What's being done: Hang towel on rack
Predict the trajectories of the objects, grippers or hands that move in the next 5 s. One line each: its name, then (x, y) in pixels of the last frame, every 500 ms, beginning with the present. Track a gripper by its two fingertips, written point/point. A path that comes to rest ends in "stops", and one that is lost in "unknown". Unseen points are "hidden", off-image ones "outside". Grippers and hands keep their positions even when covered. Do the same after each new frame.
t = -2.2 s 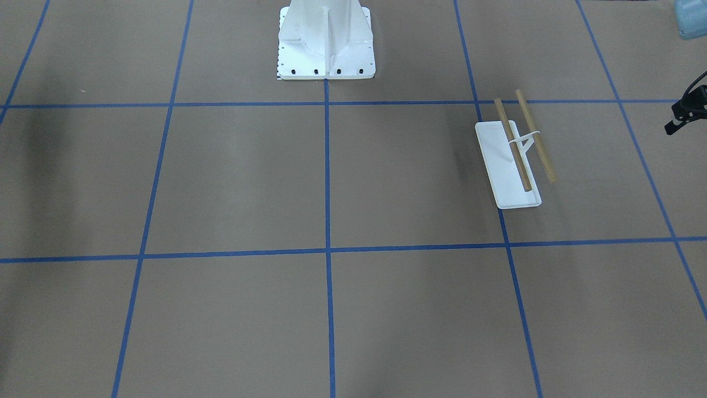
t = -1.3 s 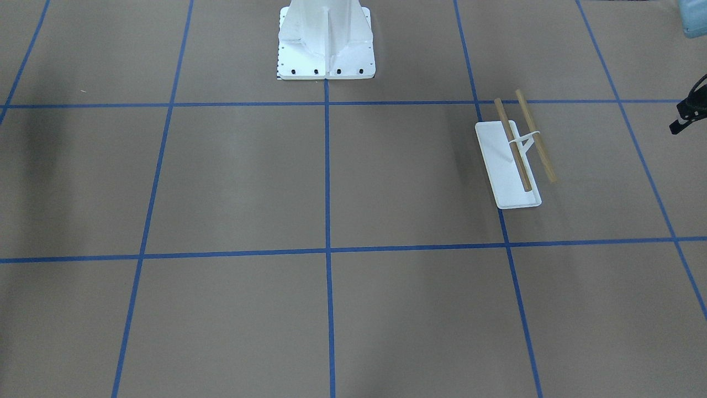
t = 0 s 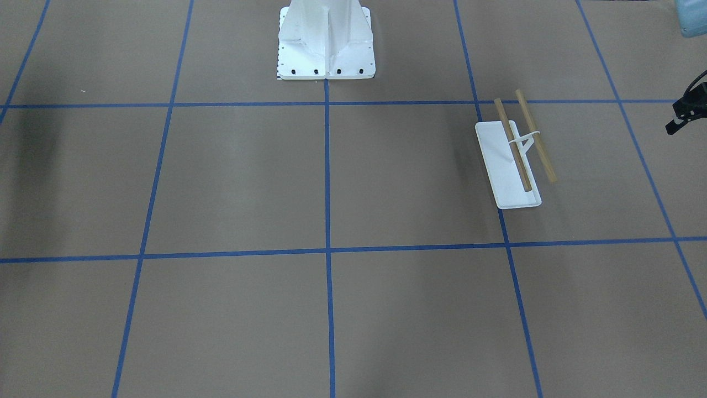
robot's left gripper: outside/(669, 132) outside/(668, 130) outside/(668, 130) outside/(667, 130) outside/(666, 128) (706, 137)/(664, 128) (706, 137)/(664, 127) (706, 136)/(664, 127) (706, 136)/(664, 126) (695, 135)/(656, 128) (638, 151)/(607, 149)

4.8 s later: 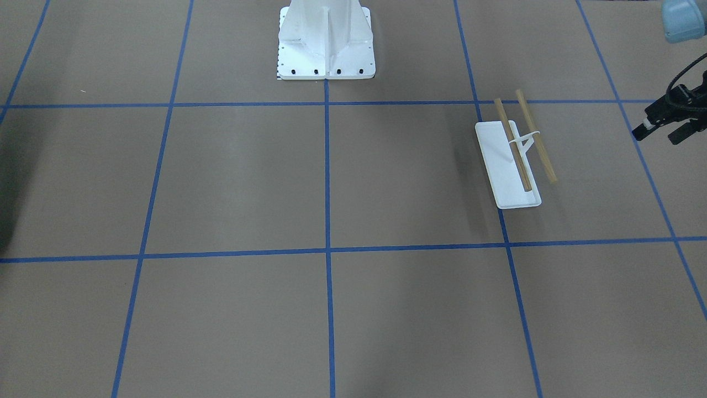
blue towel: hidden hidden (165, 232) (253, 227) (306, 219) (326, 209) (346, 199) (349, 192) (350, 185) (355, 183) (372, 190)
robot's left gripper: (671, 141)/(637, 137) (587, 160)/(558, 162) (494, 159)/(468, 171) (428, 162)/(415, 185) (392, 169)/(393, 198) (382, 170)/(386, 200) (375, 165)/(378, 194) (371, 161)/(374, 191) (366, 164)/(368, 186) (364, 170)/(365, 179) (367, 176)/(367, 176)
robot's right gripper: outside (34, 219)/(34, 219) (157, 208)/(156, 207) (260, 204)/(259, 203) (329, 190)/(328, 189) (351, 177)/(351, 176) (360, 167)/(359, 166) (367, 157)/(367, 156) (368, 146)/(367, 145) (360, 151)/(360, 150) (343, 149)/(341, 142)

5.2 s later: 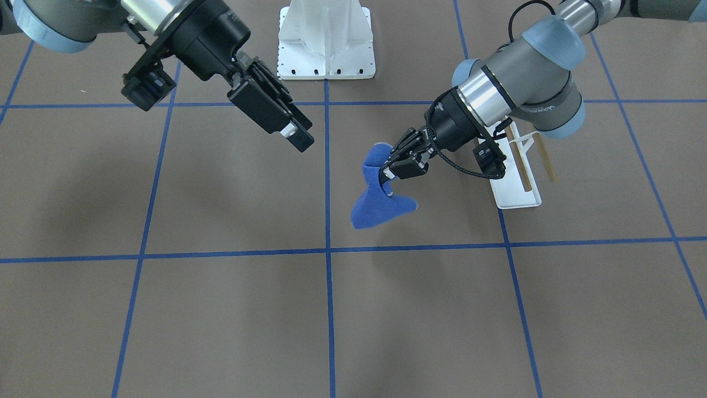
blue towel: (379, 193) (399, 202) (432, 196) (467, 188) (492, 168) (507, 140) (521, 132) (527, 132) (529, 134) (525, 137) (522, 139)
robot's left gripper: (375, 178)/(375, 179) (410, 168)/(410, 168) (458, 172)/(457, 172) (498, 170)/(497, 169) (489, 150)/(488, 150) (528, 118)/(527, 118) (557, 117)/(557, 117) (570, 119)/(570, 119) (573, 120)/(573, 119) (578, 120)/(578, 120) (583, 124)/(581, 122)
robot's right gripper: (312, 147)/(311, 132) (269, 153)/(269, 132) (255, 161)/(250, 143) (243, 165)/(234, 151) stops

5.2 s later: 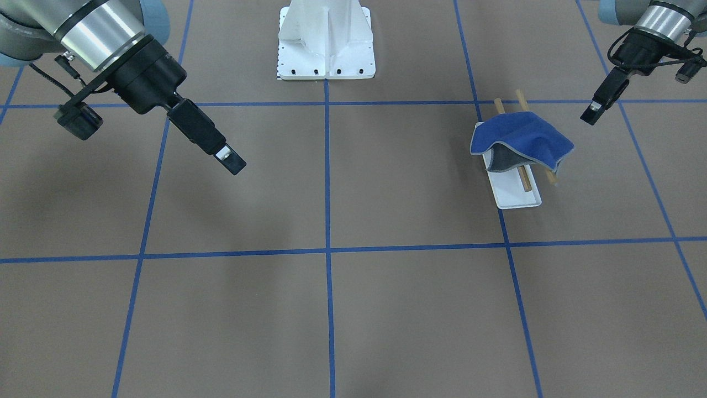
robot's left gripper: (587, 124)/(584, 122) (598, 125)/(591, 121) (644, 147)/(617, 142) (671, 170)/(628, 167) (698, 165)/(653, 160) (695, 151)/(654, 144) (699, 147)/(659, 140) (704, 147)/(665, 138) outside/(684, 137) stops
robot's right gripper: (243, 169)/(231, 156) (215, 181)/(203, 168) (134, 209)/(109, 201) (63, 206)/(20, 205) (14, 189)/outside outside outside outside outside outside outside

